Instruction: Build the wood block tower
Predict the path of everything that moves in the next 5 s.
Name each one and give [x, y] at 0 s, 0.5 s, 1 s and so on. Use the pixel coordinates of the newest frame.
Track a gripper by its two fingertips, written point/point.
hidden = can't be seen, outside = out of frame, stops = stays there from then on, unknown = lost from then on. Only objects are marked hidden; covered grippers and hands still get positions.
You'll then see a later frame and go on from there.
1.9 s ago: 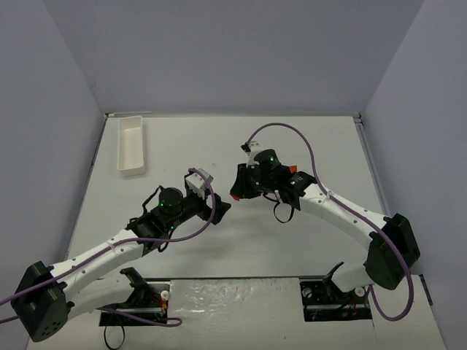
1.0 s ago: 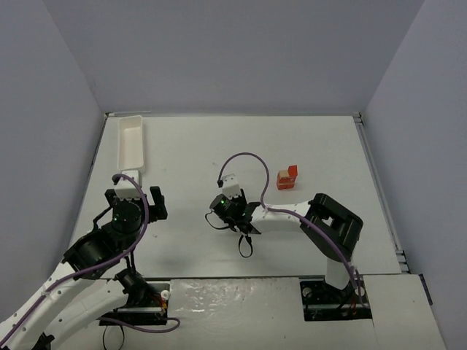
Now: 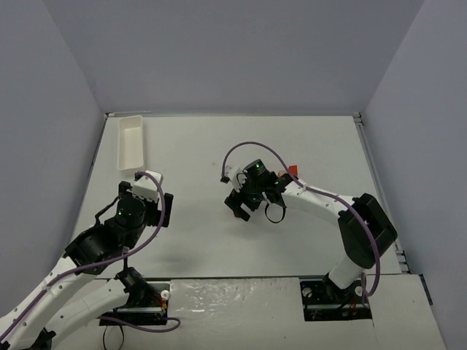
red triangular wood block: [237, 211] [237, 211] [237, 211] hidden hidden hidden hidden [231, 204] stops
robot's right gripper: [236, 214]/[245, 197] [238, 222]/[245, 205] [233, 219]/[238, 202] [234, 212]/[237, 205] [244, 203]/[246, 202] [231, 210]/[237, 208] [224, 210]/[236, 205] [241, 197]/[254, 188] [239, 199]/[250, 189] [229, 197]/[238, 186] [224, 196]/[232, 185]

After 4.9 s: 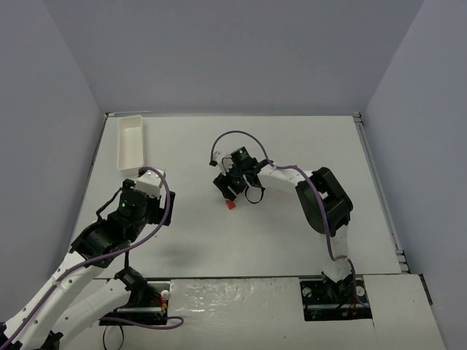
robot's right gripper: [224, 196]/[232, 185] [228, 198]/[235, 187] [234, 205]/[242, 195] [232, 210]/[242, 200] [231, 217]/[240, 207] [231, 217]/[239, 205] [223, 211]/[229, 198] [223, 214]/[228, 202] [223, 213]/[227, 204] [223, 210]/[225, 205] [229, 192]/[232, 188]

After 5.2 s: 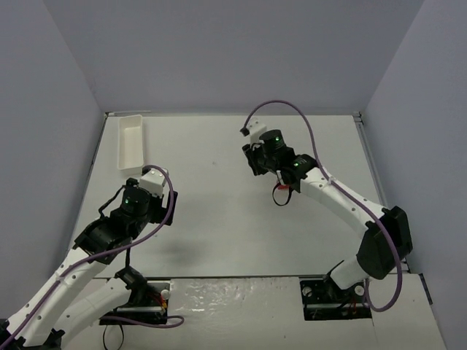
robot's right gripper: [250, 164]/[255, 161] [282, 153]/[287, 152] [280, 158]/[285, 157] [282, 162]/[287, 161] stops

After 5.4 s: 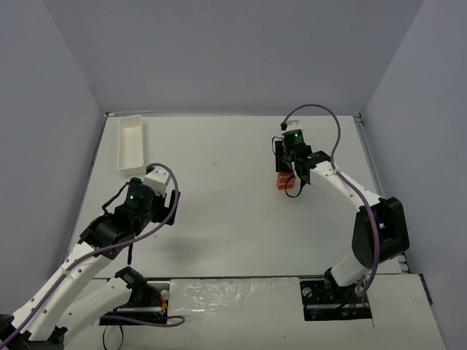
robot's right gripper: [280, 165]/[287, 164] [275, 163]/[294, 161] [277, 163]/[301, 162] [276, 166]/[299, 165] [276, 167]/[299, 166] stops

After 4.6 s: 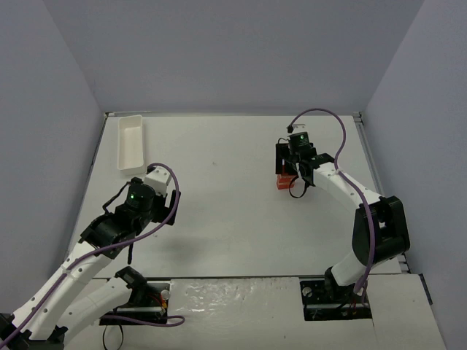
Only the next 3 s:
robot's left gripper: [152, 198]/[175, 206] [152, 198]/[175, 206] [152, 198]/[175, 206] [152, 198]/[175, 206] [149, 197]/[172, 204] [127, 192]/[153, 195] [121, 194]/[147, 196]
robot's right gripper: [280, 168]/[297, 167] [280, 168]/[296, 167] [279, 169]/[296, 167] [279, 165]/[299, 163] [308, 149]/[337, 150] [329, 171]/[360, 176] [330, 177]/[361, 183]

